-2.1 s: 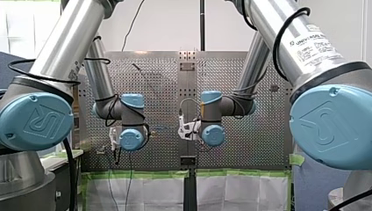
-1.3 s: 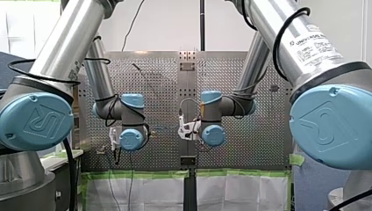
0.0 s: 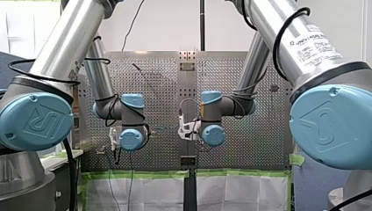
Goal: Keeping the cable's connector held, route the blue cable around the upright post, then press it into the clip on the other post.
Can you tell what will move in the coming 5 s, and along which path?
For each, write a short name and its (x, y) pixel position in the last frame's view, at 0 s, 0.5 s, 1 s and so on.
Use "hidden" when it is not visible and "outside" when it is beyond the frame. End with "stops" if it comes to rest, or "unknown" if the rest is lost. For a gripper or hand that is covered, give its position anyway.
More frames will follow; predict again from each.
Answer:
blue cable: (135, 150) (135, 150) (135, 150) (135, 150) (135, 150) (135, 150) (135, 150) (135, 150) (134, 153) (131, 158) (132, 152)
robot's left gripper: (146, 129) (146, 129) (146, 129) (146, 129) (146, 129) (146, 129) (146, 128) (146, 128) (144, 135) (142, 141) (145, 134)
robot's right gripper: (199, 124) (199, 124) (199, 124) (199, 124) (199, 124) (199, 124) (199, 124) (199, 124) (202, 130) (204, 145) (204, 136)

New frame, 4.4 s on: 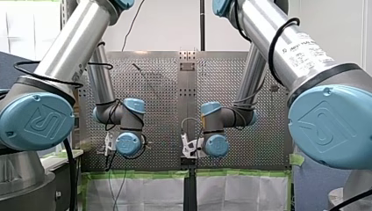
blue cable: (131, 159) (132, 153) (133, 147) (133, 142) (134, 131) (133, 121) (125, 117) (123, 113) (124, 111) (117, 109) (115, 113)
robot's left gripper: (142, 140) (145, 135) (142, 126) (144, 108) (143, 86) (138, 64) (134, 57) (132, 48) (126, 40) (121, 47) (122, 59)
robot's right gripper: (204, 145) (205, 139) (197, 115) (192, 95) (188, 85) (182, 83) (178, 73) (173, 59) (174, 43) (175, 49) (176, 60)

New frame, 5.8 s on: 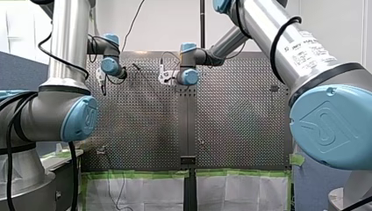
blue cable: (122, 126) (124, 129) (123, 129) (125, 129) (130, 128) (132, 128) (133, 129) (136, 129) (139, 129) (142, 128) (142, 128)
robot's left gripper: (126, 74) (124, 75) (127, 76) (129, 84) stops
robot's right gripper: (173, 77) (171, 95) (171, 105) (173, 111) (177, 126) (181, 146) (187, 164) (195, 180) (204, 201) outside (217, 195)

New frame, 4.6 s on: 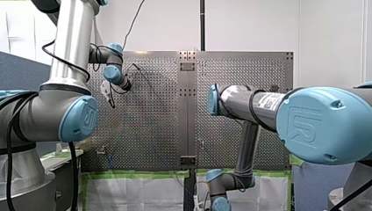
robot's left gripper: (129, 85) (129, 86) (128, 86) (127, 86) (127, 86) (126, 86) (126, 87) (125, 88) (127, 89) (125, 97) (123, 101)
robot's right gripper: (213, 208) (217, 192) (219, 179) (220, 174) (219, 161) (219, 141) (224, 139) (226, 146) stops

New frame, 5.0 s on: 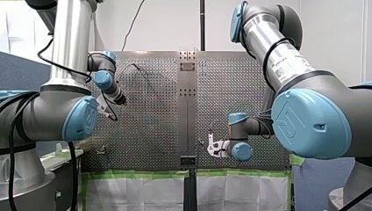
robot's left gripper: (123, 101) (126, 92) (127, 92) (126, 83) (124, 68) (119, 50) (119, 45) (128, 42) (129, 50) (132, 57) (133, 52)

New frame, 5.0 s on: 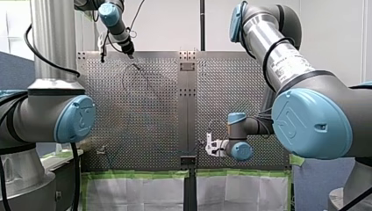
robot's left gripper: (133, 52) (132, 54) (130, 54) (129, 54) (129, 54) (134, 53) (145, 54) (156, 64) (161, 74) (154, 73) (150, 74)

